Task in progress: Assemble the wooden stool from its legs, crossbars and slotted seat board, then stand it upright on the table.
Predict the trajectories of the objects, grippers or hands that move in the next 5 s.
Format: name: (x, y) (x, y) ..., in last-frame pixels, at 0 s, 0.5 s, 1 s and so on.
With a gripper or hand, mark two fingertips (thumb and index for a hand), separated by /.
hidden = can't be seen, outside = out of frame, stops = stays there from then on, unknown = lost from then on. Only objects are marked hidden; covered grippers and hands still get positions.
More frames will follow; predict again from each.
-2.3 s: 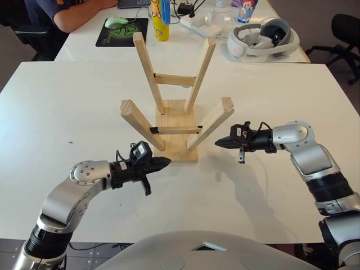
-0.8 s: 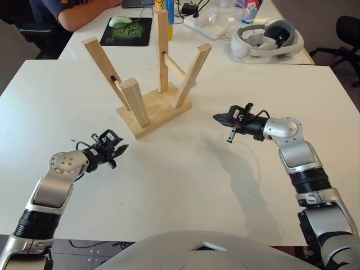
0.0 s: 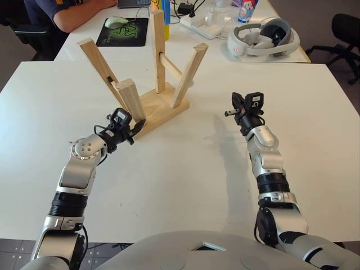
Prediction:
wooden stool: (147, 88) (156, 99) (168, 112) (181, 125) (191, 135) (191, 134) (190, 134) (191, 133) (190, 134) (187, 134) (186, 133)
left gripper: (127, 111)/(146, 119) (140, 124)/(154, 131) (139, 134)/(150, 143) (135, 142)/(143, 154) (131, 149)/(137, 163) (129, 153)/(133, 162) (127, 157)/(129, 160) (136, 157)/(137, 158) (143, 165)/(144, 167) (141, 165)/(141, 167) (140, 167)/(140, 168)
right gripper: (232, 93)/(234, 92) (240, 90)/(242, 89) (251, 84)/(253, 83) (262, 77)/(264, 77) (268, 79)/(271, 78) (255, 113)/(256, 112) (242, 147)/(242, 145) (238, 163)/(238, 162) (227, 173)/(227, 171) (224, 173)/(224, 171) (223, 173)/(223, 171)
person's hand: (114, 0)/(118, 2) (115, 0)/(119, 2) (116, 3)/(121, 6) (117, 7)/(123, 10) (119, 10)/(125, 14) (119, 12)/(125, 16) stops

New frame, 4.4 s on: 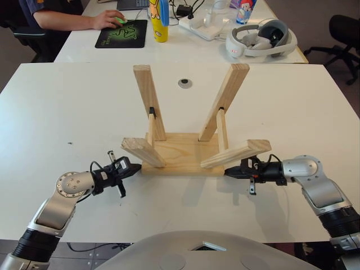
wooden stool: (187, 134) (186, 133) (185, 132) (184, 129) (183, 129) (183, 129) (183, 129) (182, 126) (181, 114) (180, 102) (179, 97)
left gripper: (141, 165)/(142, 167) (140, 166)/(140, 168) (139, 167)/(140, 168) (140, 156)/(141, 158) (138, 162)/(138, 164) (137, 166)/(138, 168) (138, 162)/(139, 164) (137, 159)/(137, 161) (135, 151)/(136, 152) (133, 138)/(134, 140) (131, 127)/(132, 129)
right gripper: (224, 173)/(224, 171) (224, 173)/(224, 171) (223, 173)/(223, 172) (225, 162)/(225, 161) (224, 165)/(224, 164) (221, 170)/(222, 168) (220, 169)/(220, 168) (219, 168)/(219, 166) (222, 155)/(222, 154) (225, 139)/(225, 137) (225, 126)/(225, 124)

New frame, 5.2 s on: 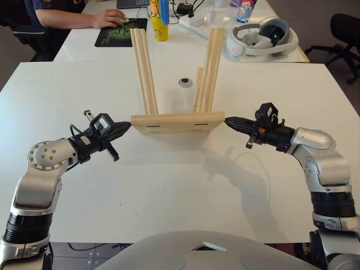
wooden stool: (178, 96) (177, 101) (176, 101) (176, 101) (177, 101) (179, 99) (182, 88) (186, 69) (189, 51) (189, 60) (189, 72)
left gripper: (130, 123)/(131, 125) (130, 119)/(131, 121) (128, 121)/(129, 123) (127, 130)/(128, 131) (136, 135)/(137, 137) (139, 134)/(141, 136) (137, 121)/(138, 123) (133, 96)/(134, 99) (135, 66)/(137, 68) (131, 58)/(133, 60) (130, 69)/(132, 71)
right gripper: (224, 121)/(225, 119) (224, 118)/(225, 115) (223, 116)/(224, 114) (222, 122)/(222, 120) (216, 129)/(217, 127) (215, 133)/(215, 131) (217, 127)/(218, 125) (224, 115)/(225, 113) (231, 99)/(233, 97) (243, 69)/(245, 66) (249, 61)/(251, 59)
person's hand: (120, 13)/(127, 19) (120, 13)/(127, 19) (119, 12)/(125, 12) (120, 13)/(127, 18) (120, 13)/(127, 18) (120, 13)/(126, 17) (120, 12)/(126, 17) (119, 12)/(126, 17) (119, 12)/(125, 17) (118, 12)/(124, 16) (115, 5)/(119, 8)

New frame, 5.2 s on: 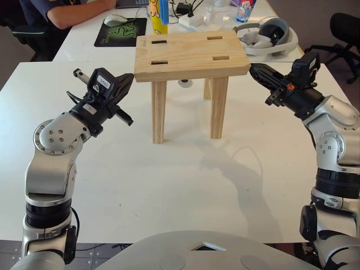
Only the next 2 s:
wooden stool: (190, 73) (208, 76) stops
left gripper: (132, 74)/(134, 75) (135, 92)/(137, 94) (103, 93)/(106, 94) (118, 114)/(120, 114) (123, 113)/(125, 113)
right gripper: (249, 66)/(251, 64) (237, 87)/(238, 85) (259, 80)/(261, 78) (254, 102)/(256, 102) (252, 106)/(254, 105)
person's hand: (112, 0)/(116, 3) (117, 11)/(123, 16) stops

